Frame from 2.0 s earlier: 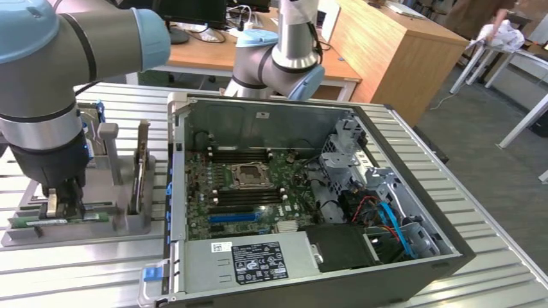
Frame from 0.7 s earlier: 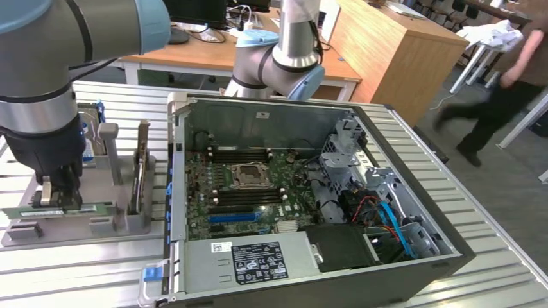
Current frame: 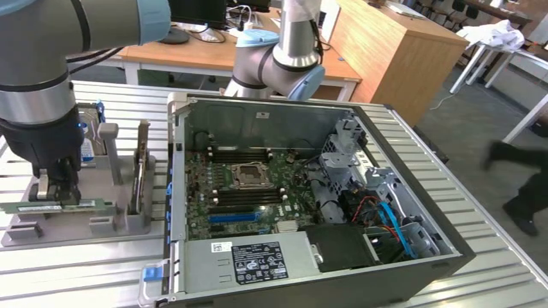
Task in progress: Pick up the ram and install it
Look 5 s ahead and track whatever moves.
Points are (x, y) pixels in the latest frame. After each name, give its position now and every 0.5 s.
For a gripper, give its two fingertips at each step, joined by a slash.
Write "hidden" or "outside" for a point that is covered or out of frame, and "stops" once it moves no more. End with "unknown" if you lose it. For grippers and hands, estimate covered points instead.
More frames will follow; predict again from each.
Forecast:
green RAM stick: (51, 206) (50, 202) (49, 198) (48, 193) (46, 189) (44, 183) (43, 178) (41, 172) (40, 166) (38, 160) (36, 152)
gripper: (71, 202)/(71, 203) (70, 199)/(70, 199) (69, 195)/(69, 196) (68, 190)/(67, 191) (66, 185)/(66, 185) (64, 179)/(64, 180) (63, 174)/(62, 175) (61, 170)/(61, 171) (59, 163)/(59, 164) (57, 156)/(56, 157) (54, 147)/(54, 148)

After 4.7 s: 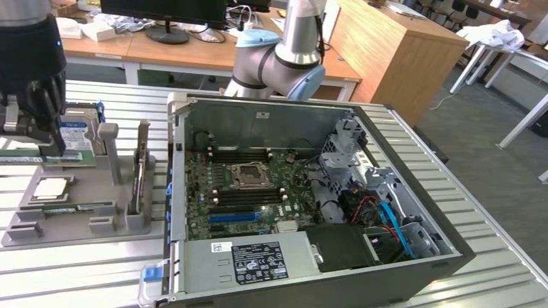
green RAM stick: (37, 157) (35, 149) (32, 141) (30, 133) (28, 129) (27, 126) (28, 126) (36, 126) (44, 126) (52, 126) (60, 127)
gripper: (56, 152)/(55, 153) (53, 144)/(52, 145) (50, 135)/(50, 136) (47, 127)/(47, 128) (45, 121)/(45, 122) (45, 120)/(44, 121) (45, 120)/(45, 120) (53, 120)/(53, 121) (63, 120)/(63, 121) (74, 121)/(73, 122) (84, 121)/(84, 122)

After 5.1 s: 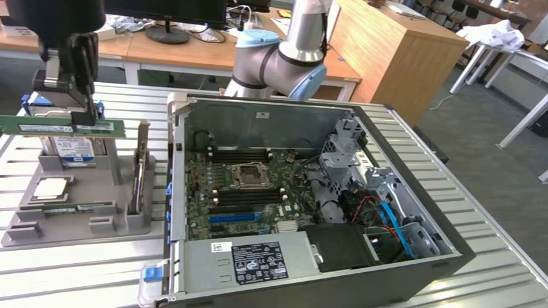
green RAM stick: (62, 127) (73, 127) (84, 127) (96, 128) (107, 128) (118, 128) (130, 129) (142, 129) (153, 129) (165, 129) (176, 130)
gripper: (86, 121)/(86, 122) (97, 122)/(97, 122) (108, 122)/(108, 123) (119, 122)/(119, 123) (130, 123)/(130, 124) (140, 123)/(140, 124) (151, 124)/(151, 124) (162, 124)/(162, 125) (174, 124)/(173, 125) (185, 125)/(185, 126) (196, 125)/(196, 126)

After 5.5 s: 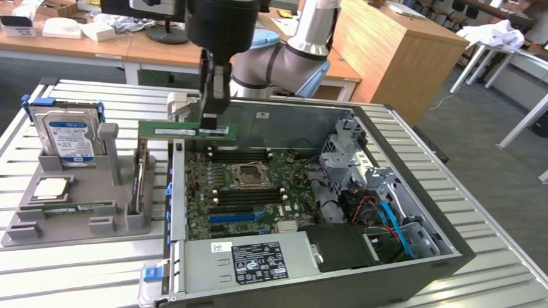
green RAM stick: (188, 130) (199, 131) (212, 131) (222, 131) (232, 132) (242, 132) (253, 133) (261, 133) (268, 133) (272, 133) (273, 132)
gripper: (207, 126)/(207, 127) (219, 126)/(219, 127) (231, 127)/(231, 127) (241, 127)/(241, 128) (251, 127)/(251, 128) (260, 128)/(261, 128) (270, 128)/(270, 129) (279, 128)/(279, 129) (287, 129)/(287, 129) stops

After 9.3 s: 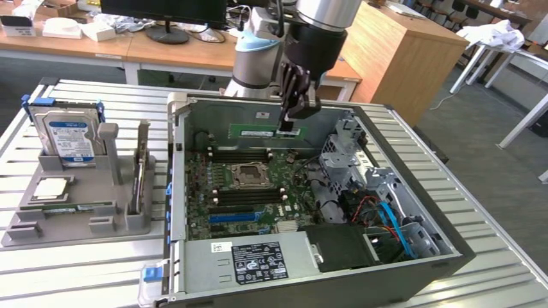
green RAM stick: (267, 132) (267, 134) (266, 137) (266, 140) (265, 142) (264, 144) (264, 147) (264, 149) stops
gripper: (283, 128)/(283, 129) (282, 131)/(283, 132) (282, 134)/(282, 135) (281, 137)/(281, 137) (280, 139)/(280, 139) (279, 141)/(280, 142) (279, 144)/(279, 145) stops

